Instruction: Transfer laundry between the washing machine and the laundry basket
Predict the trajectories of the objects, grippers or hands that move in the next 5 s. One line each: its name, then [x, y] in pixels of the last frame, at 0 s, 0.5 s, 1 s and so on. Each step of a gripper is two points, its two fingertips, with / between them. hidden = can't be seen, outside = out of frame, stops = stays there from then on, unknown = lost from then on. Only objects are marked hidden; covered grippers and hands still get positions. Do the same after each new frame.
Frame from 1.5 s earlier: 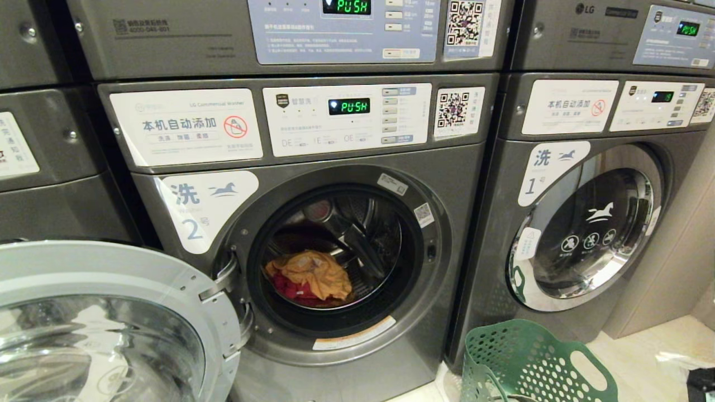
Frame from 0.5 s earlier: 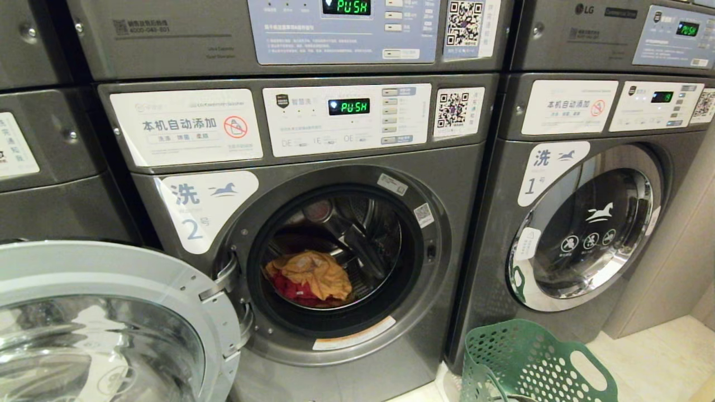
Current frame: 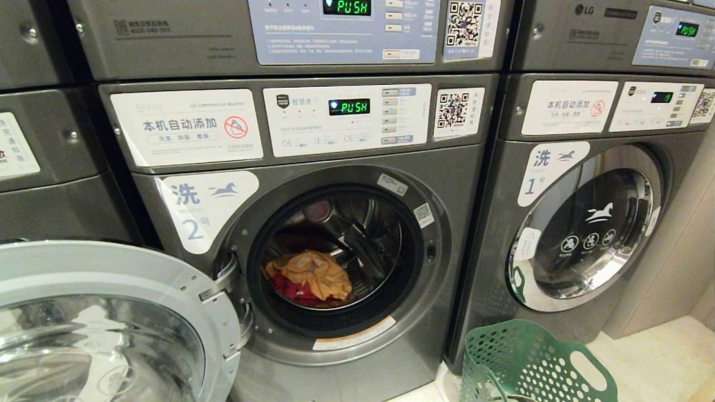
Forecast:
yellow shirt: [314, 275] [314, 275] [314, 275] [316, 275] [338, 275] [340, 274] [327, 275] [306, 275] [302, 275] [310, 274] [372, 270]
red shirt: [295, 287] [295, 287] [295, 287] [297, 287] [320, 287] [322, 286] [309, 287] [288, 287] [283, 287] [291, 285] [354, 278]

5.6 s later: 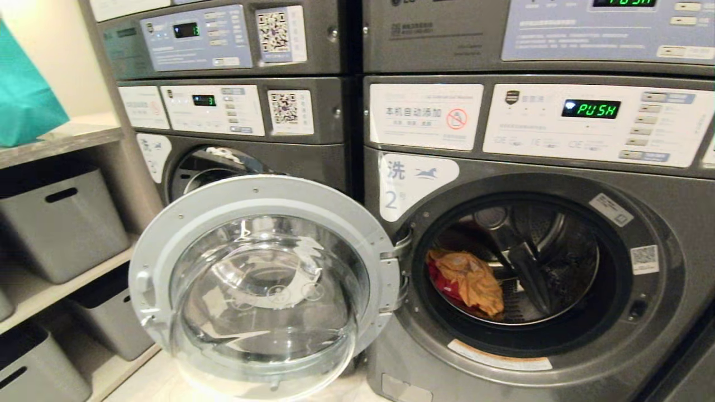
yellow shirt: [469, 280] [507, 290] [510, 281] [518, 265] [529, 251] [537, 241] stops
red shirt: [449, 285] [485, 292] [489, 283] [496, 268] [505, 254] [514, 245] stops
right gripper: outside outside outside outside outside outside outside [680, 369]/[686, 361] [603, 296]/[611, 288] [564, 257]/[571, 248] [555, 247]/[565, 233]

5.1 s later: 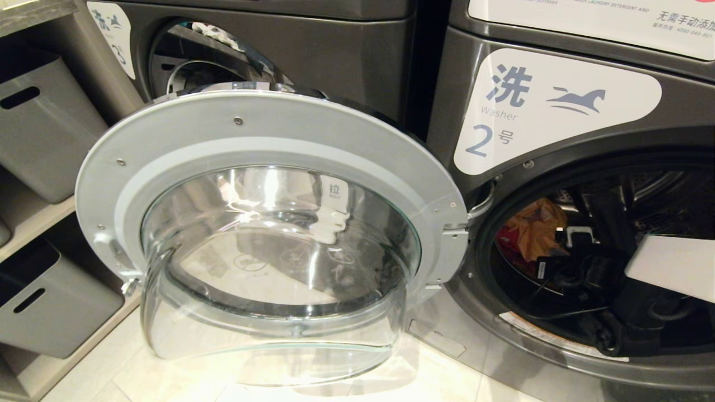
yellow shirt: [540, 238] [540, 238] [540, 238] [540, 238] [539, 238] [537, 238] [536, 238] [537, 239] [539, 240] [551, 247] [575, 258]
red shirt: [517, 242] [517, 242] [517, 242] [517, 242] [517, 242] [517, 242] [518, 244] [521, 249] [529, 256] [533, 261] [543, 268]
right gripper: [553, 246]/[564, 229] [538, 251]/[560, 216] [529, 248]/[555, 213] [528, 250]/[553, 215] [527, 249]/[549, 221] [525, 245]/[542, 228] [529, 240]/[536, 232] [531, 236]/[538, 229] [537, 236]/[543, 230] [556, 245]/[563, 238] [589, 256]/[595, 249]

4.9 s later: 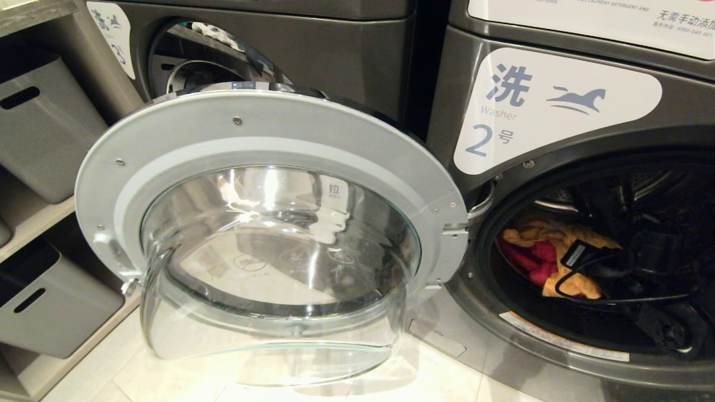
yellow shirt: [567, 255] [597, 267] [626, 280] [643, 291] [636, 301] [629, 311] [624, 325] [620, 336] [623, 339] [625, 341] [622, 335]
red shirt: [536, 262] [561, 282] [587, 301] [605, 320] [610, 339] [614, 358] [607, 373] [598, 384] [598, 385] [598, 385] [611, 380]
right gripper: [579, 252]/[585, 246] [616, 267]/[623, 260] [653, 282]/[660, 274] [680, 295]/[687, 287] [687, 306]/[694, 299] [693, 318]/[700, 310] [694, 331]/[701, 324] [695, 344]/[702, 336] [694, 349]/[701, 342] [693, 355]/[701, 347] [689, 345]/[697, 337]

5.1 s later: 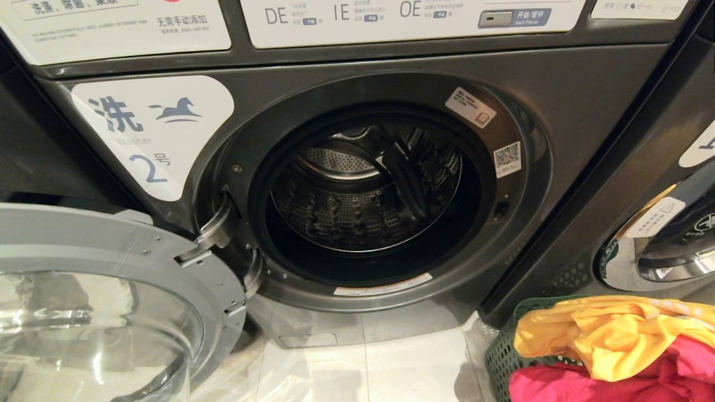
yellow shirt: [620, 332] [636, 277] [626, 288] [606, 327] [565, 361] [554, 371] [554, 371] [554, 371] [554, 371] [553, 372] [549, 379]
red shirt: [617, 379] [623, 348] [623, 347] [598, 369] [552, 386] [540, 391] [540, 391] [540, 391] [540, 391] [538, 393] hidden
right gripper: [688, 341]/[696, 333] [695, 282]/[703, 274] [687, 289]/[695, 281] [674, 319]/[695, 310] [667, 329]/[707, 319] outside outside outside outside outside outside

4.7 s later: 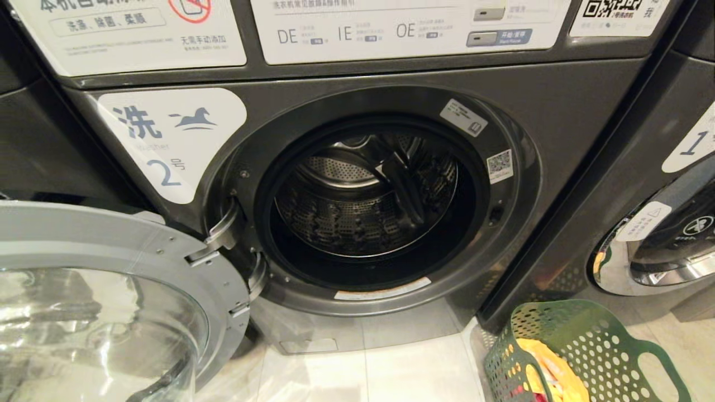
yellow shirt: [552, 374] [547, 384] [544, 387] [542, 389] [540, 375] [531, 352] [526, 340] stops
red shirt: [536, 394] hidden hidden hidden [528, 394] [530, 373] [530, 363] stops

